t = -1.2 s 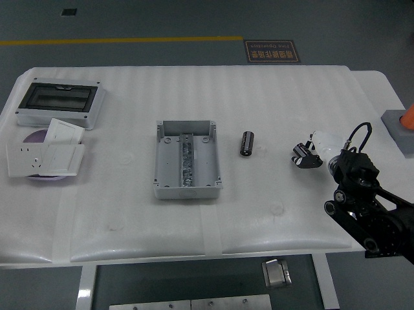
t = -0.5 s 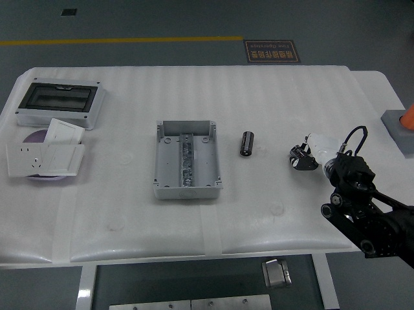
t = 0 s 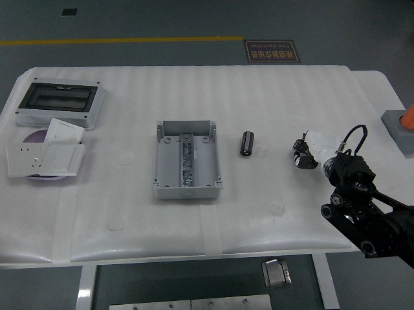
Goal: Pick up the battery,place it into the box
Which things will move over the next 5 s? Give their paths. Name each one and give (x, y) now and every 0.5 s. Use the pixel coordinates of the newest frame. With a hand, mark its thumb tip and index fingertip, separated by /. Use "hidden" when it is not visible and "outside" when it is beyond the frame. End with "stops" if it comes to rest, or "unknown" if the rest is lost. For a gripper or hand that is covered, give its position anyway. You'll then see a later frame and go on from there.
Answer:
black cylindrical battery: (301, 147) (272, 132) (201, 139) (197, 158) (191, 150) (205, 172) (207, 175) (208, 179) stops
white five-fingered robot hand: (296, 153)/(301, 140) (268, 139)/(271, 125) (196, 149)/(190, 131) (193, 167)/(185, 151) (187, 161)/(178, 144) (168, 176)/(176, 129) (211, 146)/(222, 102) (237, 146)/(245, 107) (240, 156)/(245, 120) (240, 158)/(245, 124) (242, 157)/(247, 130)

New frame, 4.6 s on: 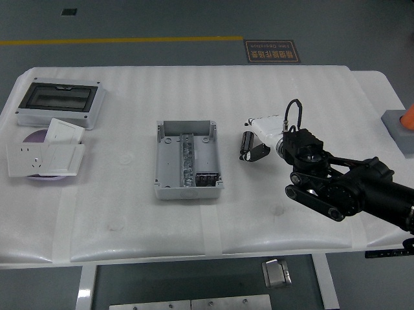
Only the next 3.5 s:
black cylindrical battery: (247, 143) (247, 145) (236, 131) (201, 142) (189, 156) (188, 159) stops
white five-fingered robot hand: (240, 158)/(245, 125) (242, 157)/(247, 131) (231, 143)/(237, 116) (200, 158)/(201, 127) (185, 170)/(190, 124) (233, 131)/(254, 85) (301, 103)/(338, 69) (326, 97)/(366, 73)

